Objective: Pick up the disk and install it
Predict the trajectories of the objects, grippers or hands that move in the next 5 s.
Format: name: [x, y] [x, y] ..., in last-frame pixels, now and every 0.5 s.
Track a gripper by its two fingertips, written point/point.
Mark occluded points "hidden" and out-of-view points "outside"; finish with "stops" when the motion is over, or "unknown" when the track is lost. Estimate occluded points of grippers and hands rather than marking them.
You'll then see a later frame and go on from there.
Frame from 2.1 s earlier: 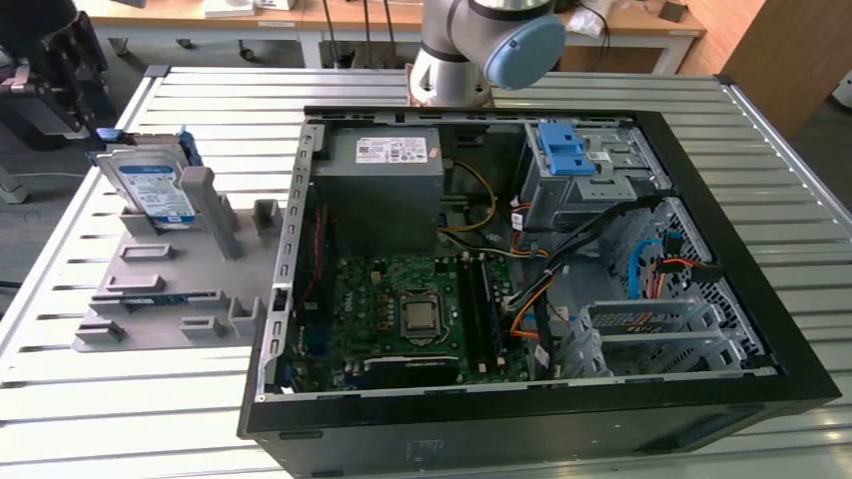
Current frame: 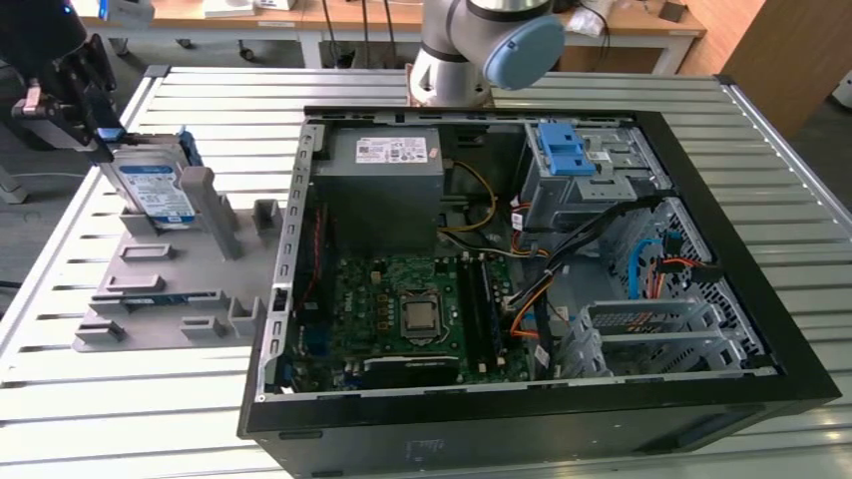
gripper: [115, 139]/[104, 164] [117, 139]/[105, 164] [118, 142]/[107, 167] [120, 145]/[109, 170] [123, 149]/[112, 173] [125, 150]/[114, 175] stops

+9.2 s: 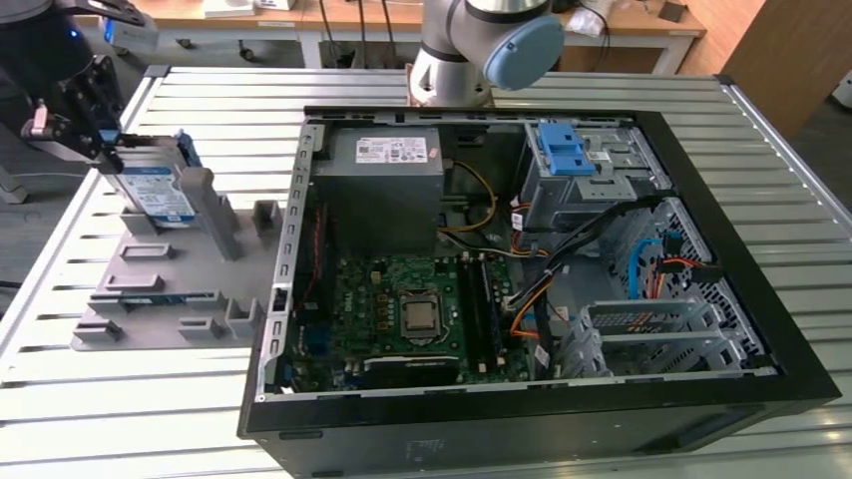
hard disk in blue caddy: [154, 182] [153, 179] [151, 176] [150, 173] [149, 171] [148, 170] [148, 169] [146, 166] [143, 162] [141, 158] [139, 155]
gripper: [121, 158]/[113, 174] [119, 154]/[110, 171] [116, 149]/[106, 165] [114, 147]/[105, 163] [114, 147]/[105, 163] [114, 147]/[105, 163] [113, 145]/[104, 161] [110, 141]/[101, 157] [108, 137]/[98, 154] [105, 132]/[95, 149] [103, 128]/[92, 145]

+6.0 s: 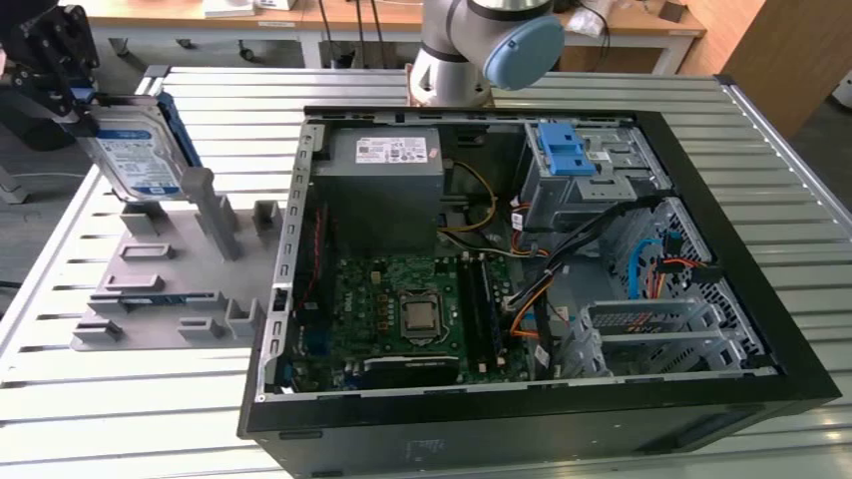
hard disk in blue caddy: [134, 148] [133, 145] [132, 142] [130, 139] [128, 135] [126, 132] [125, 131] [125, 129] [124, 128] [122, 124] [119, 120]
gripper: [98, 121]/[87, 137] [96, 118]/[85, 135] [94, 115]/[83, 131] [91, 111]/[81, 128] [89, 107]/[78, 123] [86, 103]/[75, 120] [86, 102]/[75, 119] [86, 102]/[75, 119] [84, 100]/[73, 116] [82, 96]/[70, 113] [79, 92]/[67, 108]

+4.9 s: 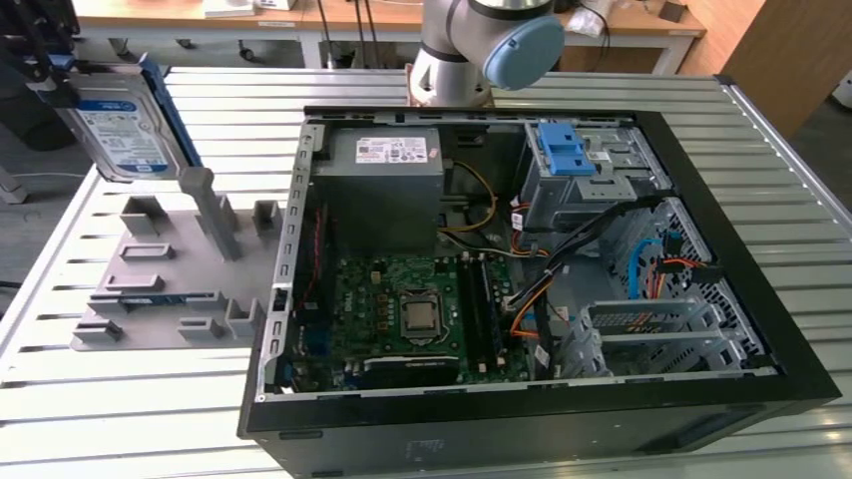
hard disk in blue caddy: [120, 121] [118, 117] [116, 113] [115, 110] [113, 107] [112, 104] [110, 101] [107, 96] [105, 91] [102, 85] [99, 80]
gripper: [80, 92]/[68, 109] [77, 89]/[65, 105] [74, 84]/[62, 101] [72, 81]/[60, 98] [70, 77]/[58, 94] [68, 74]/[55, 91] [65, 70]/[52, 86] [62, 65]/[49, 81] [58, 60]/[45, 76] [55, 55]/[41, 71] [52, 49]/[38, 66]

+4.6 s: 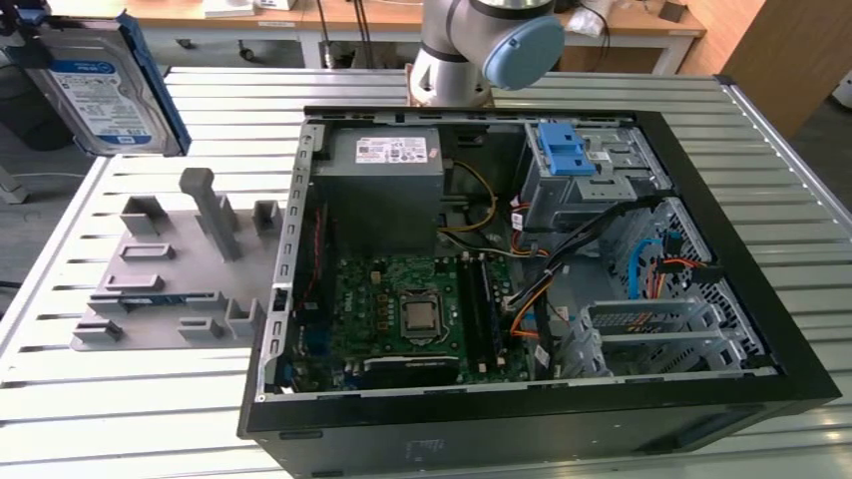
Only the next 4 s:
hard disk in blue caddy: [101, 84] [99, 79] [96, 74] [93, 68] [90, 63] [88, 58] [85, 53] [81, 47] [79, 43]
gripper: [54, 54]/[41, 70] [51, 48]/[37, 65] [47, 43]/[33, 59] [43, 36]/[28, 52] [39, 30]/[24, 46] [36, 25]/[21, 41] [33, 20]/[17, 36] [29, 13]/[13, 29] [24, 7]/[8, 22]

